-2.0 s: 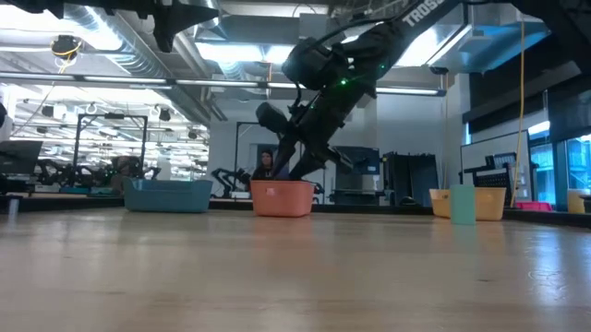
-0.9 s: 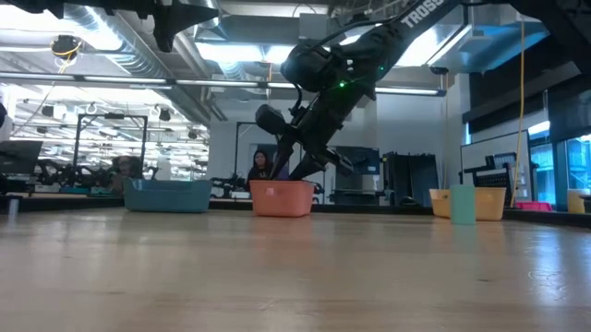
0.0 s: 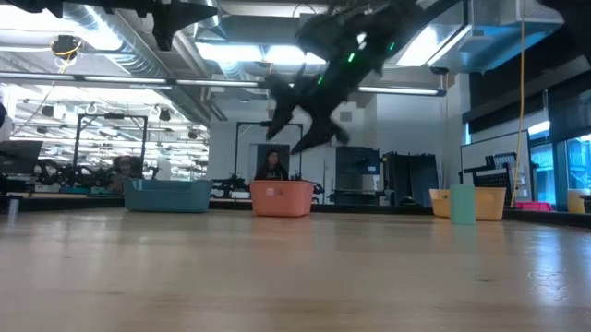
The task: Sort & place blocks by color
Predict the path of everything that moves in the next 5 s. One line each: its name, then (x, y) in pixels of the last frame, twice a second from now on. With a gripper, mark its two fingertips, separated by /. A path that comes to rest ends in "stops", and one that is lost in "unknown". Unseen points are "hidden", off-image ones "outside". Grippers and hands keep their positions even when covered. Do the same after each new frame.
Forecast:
green block: (463, 205) (463, 205) (463, 205) (463, 205) (463, 205) (460, 205) (455, 204) stops
robot's right gripper: (266, 138)/(290, 152) (330, 59)/(341, 87) outside/(355, 0) outside (415, 40)/(412, 67) (437, 136)/(447, 142) (468, 180)/(462, 180) (459, 188)/(455, 187) (441, 168)/(438, 168) (441, 195)/(441, 192) (446, 205)/(446, 202)

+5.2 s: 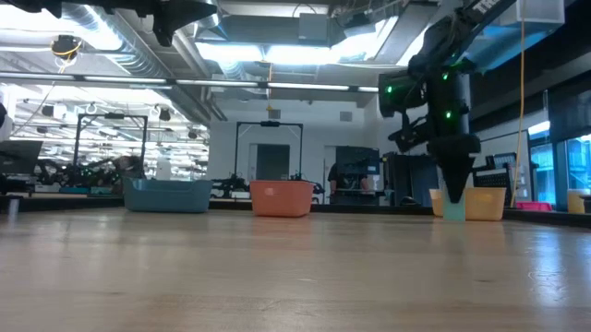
green block: (453, 201) (417, 139) (380, 77) (344, 15) (380, 76) (416, 138) (445, 187) hidden hidden hidden hidden
robot's left gripper: (217, 8)/outside (217, 9)/outside (216, 9)/outside (216, 8)/outside (216, 8)/outside (216, 15)/outside (216, 16)/outside (216, 17)/outside (216, 13)/outside outside (215, 1)/outside
robot's right gripper: (451, 201)/(450, 199) (359, 81)/(363, 92) (325, 4)/(328, 21) (338, 9)/(341, 24) (417, 106)/(426, 106) (451, 182)/(462, 181) (442, 199)/(454, 198) (435, 195)/(462, 193) (395, 106)/(414, 118) outside/(379, 14) outside/(360, 36)

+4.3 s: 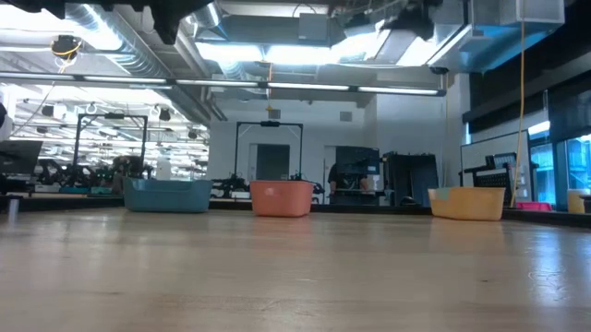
robot's left gripper: outside outside (215, 6)/outside (215, 14)/outside stops
robot's right gripper: outside/(380, 32) (373, 14)/(375, 52) outside/(352, 12) outside/(352, 9) outside/(355, 12) outside/(367, 33) outside outside outside outside outside

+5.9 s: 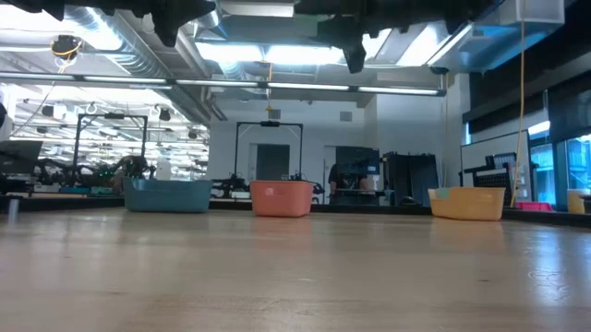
robot's left gripper: (215, 5)/outside (232, 29)/(225, 6) (241, 31)/(239, 10) (232, 7)/outside (227, 3)/outside (228, 8)/outside (227, 9)/outside outside outside outside outside
robot's right gripper: (293, 12)/(294, 30) (295, 35)/(298, 47) (328, 55)/(330, 64) (432, 127)/(443, 127) (447, 194)/(461, 195) (446, 211)/(459, 211) (436, 201)/(467, 199) (395, 111)/(415, 128) outside/(361, 15) outside/(361, 9) outside/(361, 9)

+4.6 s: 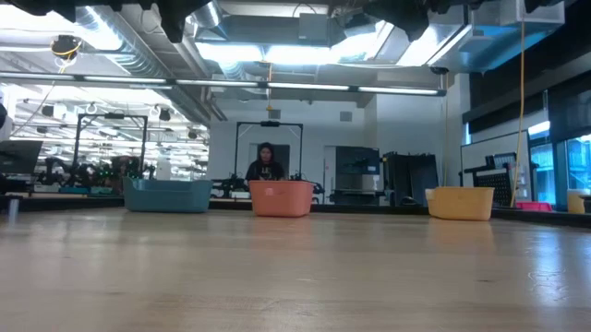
green block: hidden hidden hidden hidden hidden hidden hidden (9, 67) hidden (281, 6) hidden
robot's left gripper: outside outside (81, 10)/outside outside outside outside outside (111, 47)/(87, 34) outside (298, 5)/outside outside
robot's right gripper: outside/(361, 9) outside/(361, 9) outside/(361, 10) outside/(362, 19) outside/(363, 24) outside/(364, 27) outside/(364, 27) outside/(363, 23) outside/(351, 8) (312, 5)/(320, 12) outside

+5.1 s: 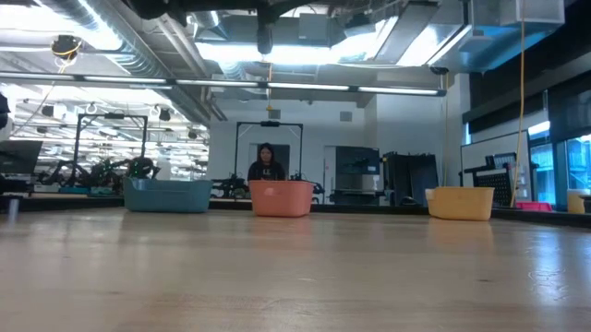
green block: hidden hidden hidden hidden hidden hidden (420, 57) (455, 173) hidden hidden hidden
robot's right gripper: outside outside outside outside (409, 17)/(410, 24) outside/(410, 8) (410, 49)/(416, 54) (447, 172)/(457, 171) (449, 204)/(461, 204) (447, 206)/(462, 205) (440, 185)/(464, 185)

